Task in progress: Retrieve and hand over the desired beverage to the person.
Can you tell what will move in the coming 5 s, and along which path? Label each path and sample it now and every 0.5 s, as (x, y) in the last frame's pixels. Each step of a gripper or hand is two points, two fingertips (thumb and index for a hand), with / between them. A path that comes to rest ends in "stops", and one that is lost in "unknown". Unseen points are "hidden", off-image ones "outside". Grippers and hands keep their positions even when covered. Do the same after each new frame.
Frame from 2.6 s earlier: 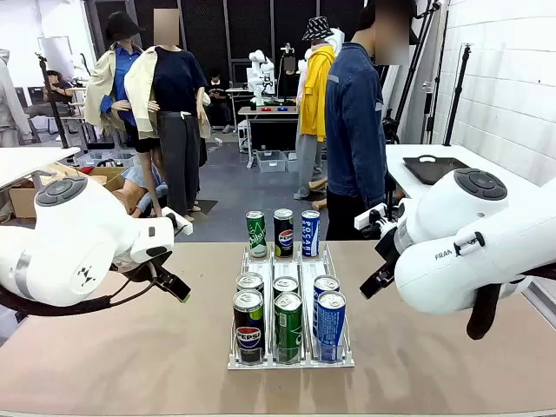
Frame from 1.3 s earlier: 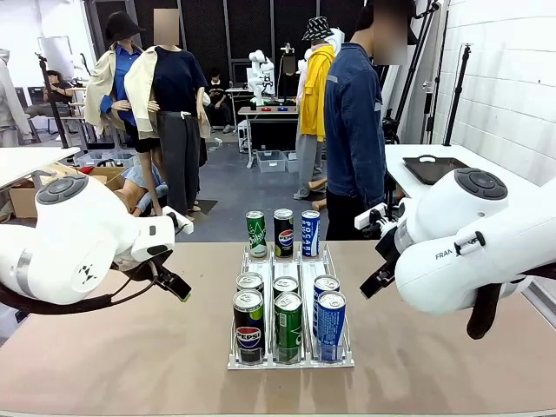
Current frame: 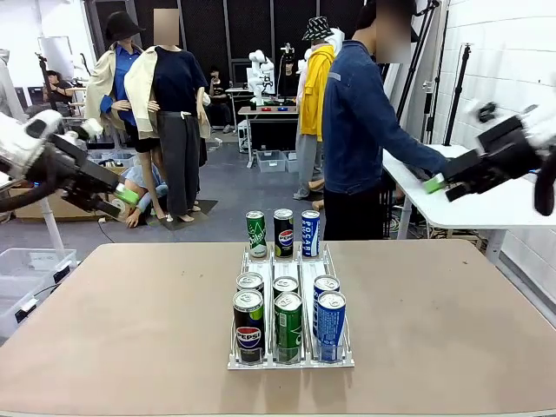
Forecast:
black serving tray: (439, 169) (445, 166) (428, 155) (396, 153) (342, 160) (306, 170) (284, 181) (280, 185) (279, 186) (282, 185) (284, 189)
hand on the left: outside (457, 162)/(460, 177) (429, 147)/(432, 165) (371, 141)/(371, 162) (305, 144)/(296, 167) (267, 155)/(253, 176) (244, 167)/(229, 185) (239, 170)/(222, 189) (238, 171)/(221, 191) (241, 171)/(225, 190) (243, 174)/(227, 193)
hand on the right: outside (434, 141)/(429, 147) (432, 129)/(430, 140) (413, 127)/(417, 142) (371, 137)/(382, 154) (343, 148)/(357, 168) (326, 161)/(340, 181) (320, 162)/(335, 183) (321, 163)/(335, 184) (328, 165)/(339, 185) (328, 171)/(341, 187)
robot's left gripper: (137, 204)/(122, 216) (80, 169)/(75, 189) (67, 178)/(65, 198) stops
robot's right gripper: (444, 201)/(423, 193) (498, 177)/(491, 159) (526, 186)/(527, 167) (526, 189)/(527, 170) stops

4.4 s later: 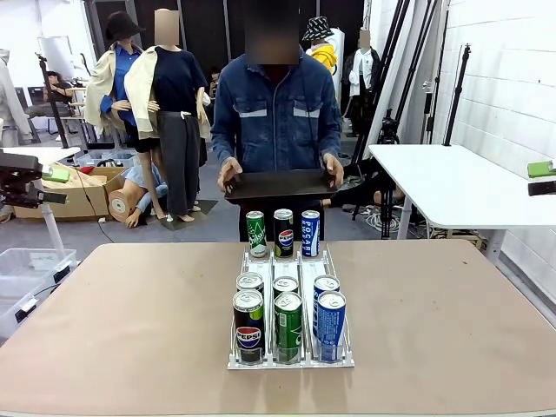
black serving tray: (281, 185) (283, 187) (285, 196) (288, 202) stops
green soda can: (256, 235) (256, 235) (256, 235) (256, 235) (256, 213) (255, 192) (255, 171) (249, 149) (250, 151) (250, 163) (250, 176)
hand on the left: (241, 170)/(224, 189) (244, 172)/(228, 190) (241, 182)/(227, 205) (261, 213)/(240, 233) (263, 198)/(241, 213) (264, 183)/(242, 192) (266, 168)/(243, 172) (261, 145)/(240, 149) (262, 148)/(240, 151) (262, 159)/(240, 163) (262, 172)/(240, 178)
hand on the right: (328, 164)/(339, 185) (328, 169)/(341, 185) (328, 181)/(341, 197) (330, 189)/(342, 204) stops

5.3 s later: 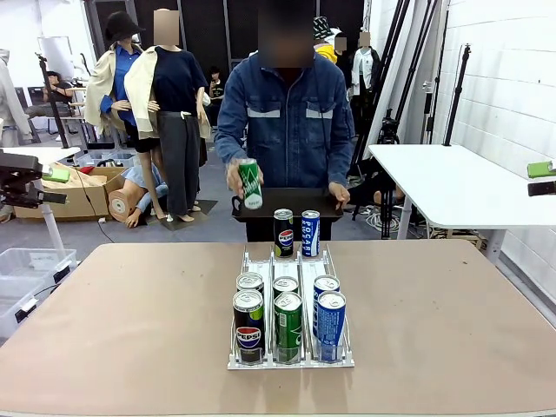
green soda can: (250, 184) (254, 219) (256, 235) (256, 235) (256, 235) (256, 235) (256, 235) (256, 235) hidden hidden hidden
hand on the left: (262, 180)/(240, 187) (265, 214)/(244, 223) (255, 217)/(235, 228) (238, 196)/(220, 212) (238, 191)/(224, 205) (238, 189)/(223, 204) (240, 190)/(225, 204) (242, 190)/(226, 204) outside outside outside
robot's left gripper: (68, 179)/(66, 199) (68, 179)/(66, 199) (68, 179)/(66, 199) (68, 179)/(66, 199) (73, 179)/(71, 199) (128, 182)/(118, 202) (191, 205)/(170, 218) (242, 238)/(214, 241) (277, 279)/(241, 266) (294, 298)/(253, 280) (310, 312)/(269, 293)

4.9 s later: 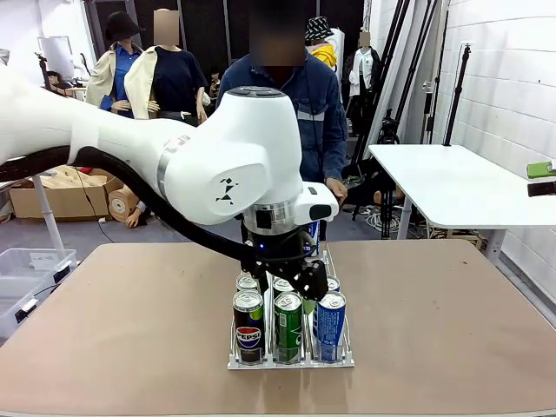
robot's left gripper: (308, 310)/(266, 291) (312, 315)/(270, 296) (311, 314)/(270, 296) (310, 314)/(270, 297) (308, 317)/(268, 300) (310, 319)/(270, 303) (315, 324)/(275, 308) (311, 320)/(272, 305) (307, 321)/(274, 307) (301, 320)/(278, 311) (301, 320)/(278, 310)

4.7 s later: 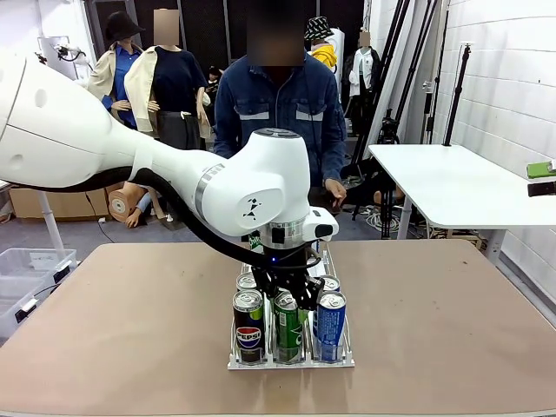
black serving tray: (284, 202) (284, 202) (284, 202) (284, 202) (284, 202) (284, 202) (284, 202) (285, 202) (285, 200) (282, 195) (281, 189)
green soda can: (288, 328) (288, 328) (289, 324) (285, 293) (257, 230) (211, 214) (160, 211) (132, 229) (128, 234) stops
green soda can: (286, 309) (286, 309) (286, 310) (287, 314) (290, 327) stops
hand on the left: outside outside outside outside (242, 191)/(226, 206) (242, 192)/(226, 206) (242, 192)/(227, 206) (243, 192)/(227, 206) (244, 189)/(228, 204) (241, 183)/(224, 198) (239, 176)/(221, 192)
hand on the right: (328, 186)/(340, 203) (328, 186)/(340, 203) (328, 186)/(340, 203) (328, 186)/(340, 203) (328, 186)/(340, 203) (328, 186)/(340, 204) (328, 187)/(340, 204) (328, 187)/(341, 204) (329, 185)/(341, 202) (326, 178)/(339, 195) (326, 170)/(339, 188)
robot's left gripper: (301, 320)/(278, 311) (301, 320)/(278, 310) (301, 320)/(278, 310) (302, 282)/(279, 275) (272, 217)/(249, 212) (224, 191)/(202, 186) (171, 199)/(149, 192) (136, 221)/(114, 214) stops

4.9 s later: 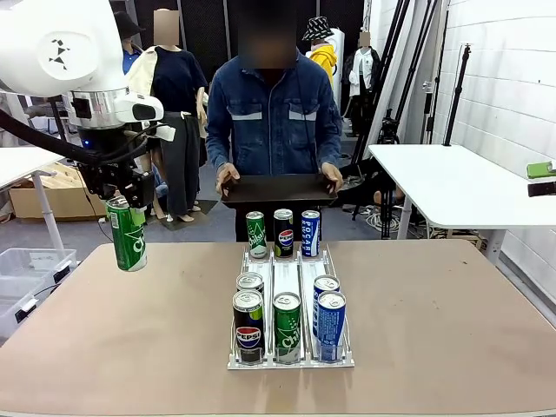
black serving tray: (280, 190) (286, 183) (289, 182) (285, 202) (285, 215) (286, 227) stops
green soda can: (128, 234) (128, 234) (128, 234) (129, 233) (136, 231) (143, 228) (180, 206) (220, 191) (246, 191) (256, 199) (260, 208)
hand on the left: (238, 177)/(221, 193) (241, 170)/(222, 187) (241, 169)/(220, 187) (231, 187)/(207, 206) (228, 200)/(204, 217) (226, 212)/(200, 228) (225, 215)/(200, 231) (221, 211)/(199, 231) (218, 208)/(198, 230) stops
hand on the right: (324, 171)/(337, 189) (335, 166)/(348, 184) (345, 166)/(358, 184) (355, 184)/(368, 201) (358, 195)/(371, 212) (361, 207)/(374, 222) stops
robot's left gripper: (138, 223)/(116, 216) (138, 223)/(116, 216) (138, 223)/(116, 216) (138, 223)/(116, 216) (138, 223)/(116, 216) (147, 220)/(124, 214) (193, 197)/(171, 192) (230, 178)/(210, 174) (260, 182)/(240, 178) (266, 188)/(247, 184) (269, 199)/(251, 195)

